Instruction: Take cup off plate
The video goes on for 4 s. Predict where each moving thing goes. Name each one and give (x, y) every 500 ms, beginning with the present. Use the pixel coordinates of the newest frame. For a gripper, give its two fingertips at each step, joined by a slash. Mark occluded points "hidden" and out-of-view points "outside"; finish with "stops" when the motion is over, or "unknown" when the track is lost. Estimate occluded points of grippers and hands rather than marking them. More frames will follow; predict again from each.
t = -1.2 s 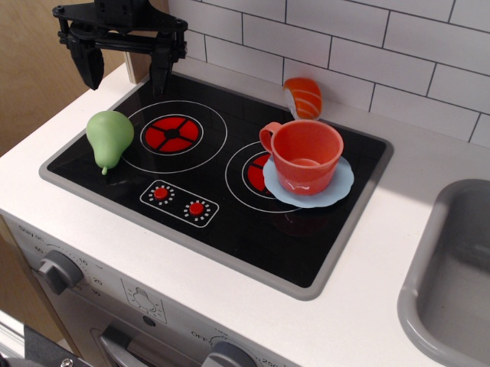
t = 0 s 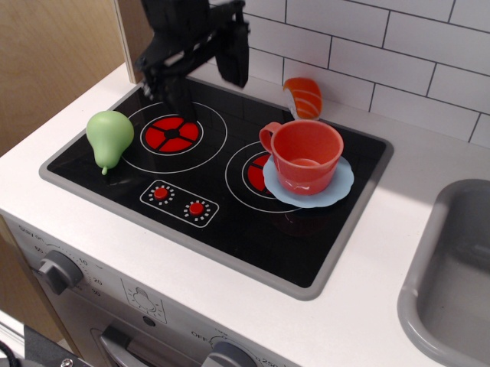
red cup: (304, 155) (304, 155) (304, 155) (304, 155) (302, 156) (296, 153) (249, 116) (211, 126) (190, 137)
black robot gripper: (190, 121)/(240, 86) (214, 131)/(258, 96) (239, 141)/(275, 106) (247, 152)/(282, 124) (260, 149)/(273, 135) (252, 146)/(267, 131) (204, 111)/(220, 97) (170, 119)/(187, 105) (152, 129)/(168, 114)

